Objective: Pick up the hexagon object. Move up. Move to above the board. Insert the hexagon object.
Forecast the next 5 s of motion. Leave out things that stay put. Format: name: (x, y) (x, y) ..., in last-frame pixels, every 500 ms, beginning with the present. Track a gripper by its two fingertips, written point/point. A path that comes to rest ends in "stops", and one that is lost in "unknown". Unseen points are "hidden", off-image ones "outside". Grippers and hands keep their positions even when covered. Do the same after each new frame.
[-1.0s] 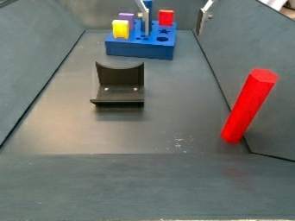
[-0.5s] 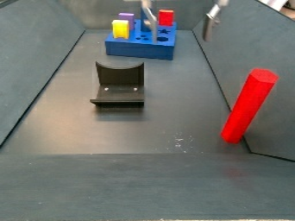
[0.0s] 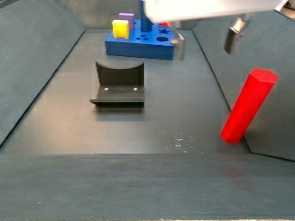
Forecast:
red hexagonal peg: (249, 106) (249, 106) (249, 106) (249, 106) (250, 106) (249, 106) (252, 97) (258, 82) (260, 59) (262, 40) (258, 26)
gripper: (182, 58)/(224, 52) (211, 74)/(251, 65) (222, 87)/(261, 77) (229, 102)/(269, 90) (243, 99)/(261, 94) (243, 98)/(261, 93) (242, 97)/(261, 92) (250, 76)/(270, 72) (251, 51)/(274, 48) (258, 14)/(286, 12) outside

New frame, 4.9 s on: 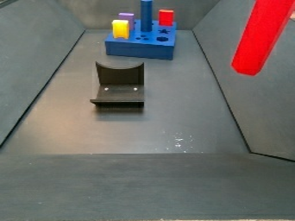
red hexagonal peg: (265, 29) (230, 18) (201, 9) (183, 3) hidden hidden hidden (165, 14) (164, 16) (163, 18) (162, 19)
gripper: outside outside outside outside outside outside outside outside (159, 2)/(171, 2) (158, 2)/(170, 3) (156, 10)/(168, 11)

